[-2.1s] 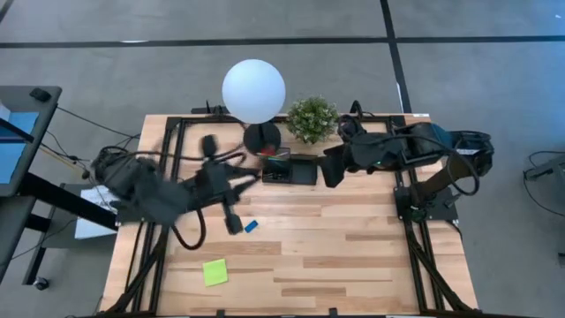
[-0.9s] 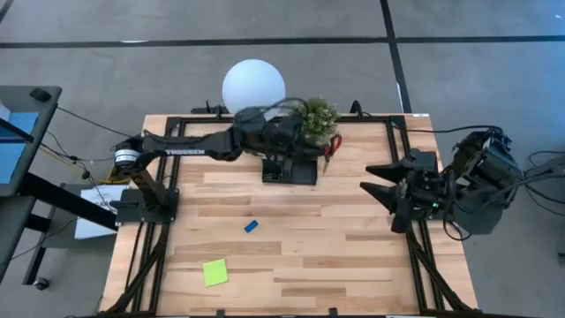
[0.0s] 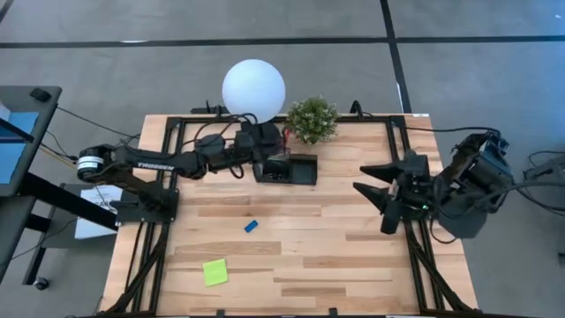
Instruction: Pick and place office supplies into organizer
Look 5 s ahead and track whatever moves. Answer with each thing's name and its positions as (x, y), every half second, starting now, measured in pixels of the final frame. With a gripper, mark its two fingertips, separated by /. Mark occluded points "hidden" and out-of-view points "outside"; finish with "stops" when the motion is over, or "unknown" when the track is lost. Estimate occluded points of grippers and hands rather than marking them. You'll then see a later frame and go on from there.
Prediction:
red-handled scissors: (285, 141) (289, 143) (290, 145) hidden hidden (272, 154) hidden (267, 155) stops
robot's left gripper: (282, 144)/(282, 146) (286, 147)/(287, 148) (291, 151)/(292, 153) (290, 153)/(292, 156) (292, 148)/(294, 151) (286, 155)/(288, 159) (287, 160)/(291, 165) (276, 149)/(277, 153) (247, 208)/(247, 212) (243, 236)/(245, 239) (250, 227)/(255, 233)
robot's right gripper: (355, 183)/(361, 169) (343, 185)/(350, 170) (342, 188)/(348, 173) (342, 190)/(348, 175) (341, 196)/(346, 180) (341, 197)/(346, 182) (341, 197)/(346, 182) (341, 197)/(346, 182) (340, 198)/(345, 182) (336, 217)/(340, 202) (333, 215)/(337, 201)

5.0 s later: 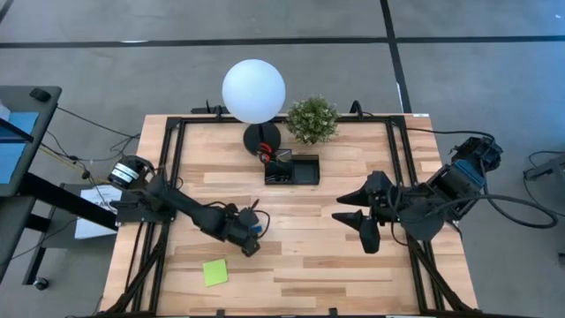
blue eraser: (255, 229) (263, 216) (270, 204) (279, 193) (294, 189) (301, 187) stops
robot's left gripper: (250, 227)/(255, 233) (250, 222)/(256, 232) (252, 223)/(255, 227) (281, 191)/(281, 191) (281, 173)/(282, 173) (295, 175)/(295, 175) (237, 118)/(237, 118) (213, 186)/(213, 186) (235, 220)/(235, 220) (233, 210)/(233, 210) (228, 216)/(228, 221)
robot's right gripper: (333, 215)/(337, 201) (333, 215)/(337, 201) (333, 215)/(338, 201) (333, 215)/(338, 201) (333, 215)/(338, 201) (350, 212)/(357, 202) (337, 223)/(341, 220) (335, 192)/(338, 190) (322, 194)/(324, 192) (301, 209)/(303, 206) (295, 218)/(300, 208)

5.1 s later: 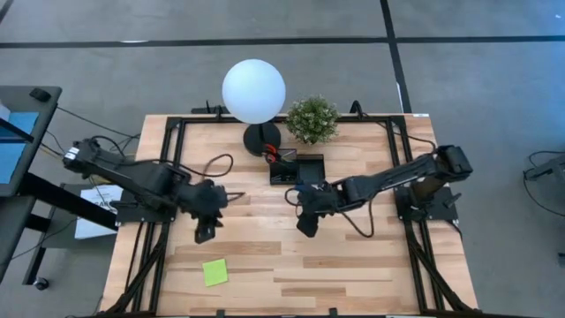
green sticky note pad: (215, 272) (215, 272) (215, 272) (215, 272) (240, 242) (272, 205) (303, 168) (312, 163) (310, 167) stops
robot's left gripper: (223, 218)/(223, 225) (214, 252)/(214, 262) (220, 257)/(219, 267) (219, 259)/(220, 268) (222, 262)/(222, 262) (254, 236)/(254, 236) (298, 162)/(298, 162) (312, 154)/(312, 154) (310, 153)/(314, 158) (306, 189)/(308, 193) (307, 188)/(307, 188)
robot's right gripper: (297, 217)/(303, 206) (296, 222)/(302, 213) (292, 223)/(298, 215) (294, 228)/(299, 221) (299, 240)/(303, 234) (306, 244)/(308, 241) (334, 220)/(336, 218) (334, 217)/(337, 215) (333, 213)/(335, 211) (332, 208)/(334, 206) (326, 210)/(329, 208)

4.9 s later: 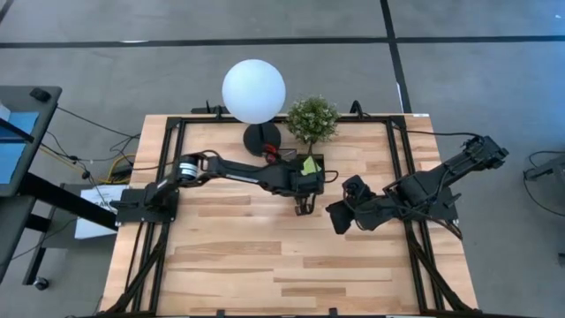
robot's left gripper: (308, 187)/(308, 187) (303, 186)/(303, 186) (295, 201)/(295, 201) (287, 214)/(287, 214) (270, 162)/(270, 162) (221, 148)/(221, 148) (204, 147)/(204, 147) (186, 141)/(186, 141) stops
robot's right gripper: (327, 209)/(329, 207) (326, 210)/(329, 208) (326, 211)/(329, 209) (327, 213)/(330, 210) (358, 196)/(359, 193) (342, 198)/(343, 196) (314, 198)/(314, 194) (295, 197)/(295, 193) (290, 205)/(290, 195) (296, 201)/(297, 190) (302, 203)/(303, 192)

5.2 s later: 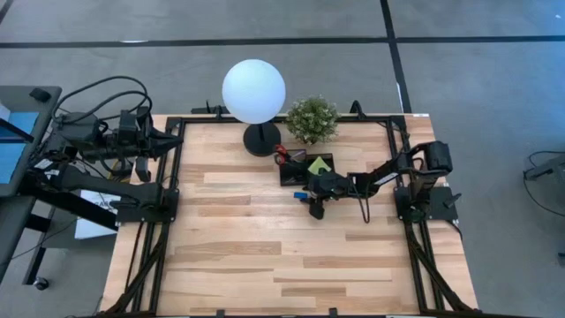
blue eraser: (300, 195) (300, 197) (299, 198) (299, 199) (299, 199) (299, 197) (299, 183) (301, 173) hidden hidden (300, 175)
robot's left gripper: (186, 139)/(186, 139) (186, 139)/(186, 139) (187, 140)/(187, 140) (187, 141)/(187, 141) (187, 142)/(187, 142) (187, 142)/(187, 142) (187, 144)/(187, 144) (187, 144)/(187, 144) (187, 142)/(187, 142) (176, 142)/(176, 142) (189, 166)/(189, 166)
robot's right gripper: (300, 202)/(303, 192) (303, 210)/(305, 202) (297, 204)/(302, 197) (297, 205)/(303, 199) (297, 199)/(302, 193) (298, 196)/(300, 194) (293, 188)/(295, 186) (299, 173)/(301, 170) (287, 177)/(293, 169) (313, 138)/(321, 126) (347, 155)/(351, 147)

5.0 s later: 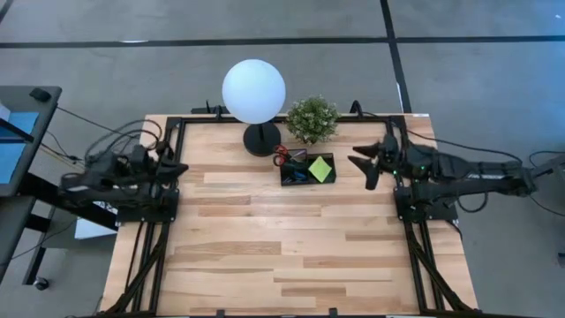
robot's left gripper: (189, 166)/(189, 166) (203, 168)/(203, 168) (207, 178)/(207, 178) (219, 171)/(219, 171) (220, 171)/(220, 171) (220, 171)/(220, 171) (222, 178)/(222, 178) stops
robot's right gripper: (347, 155)/(351, 147) (362, 167)/(364, 162) (354, 165)/(356, 160) stops

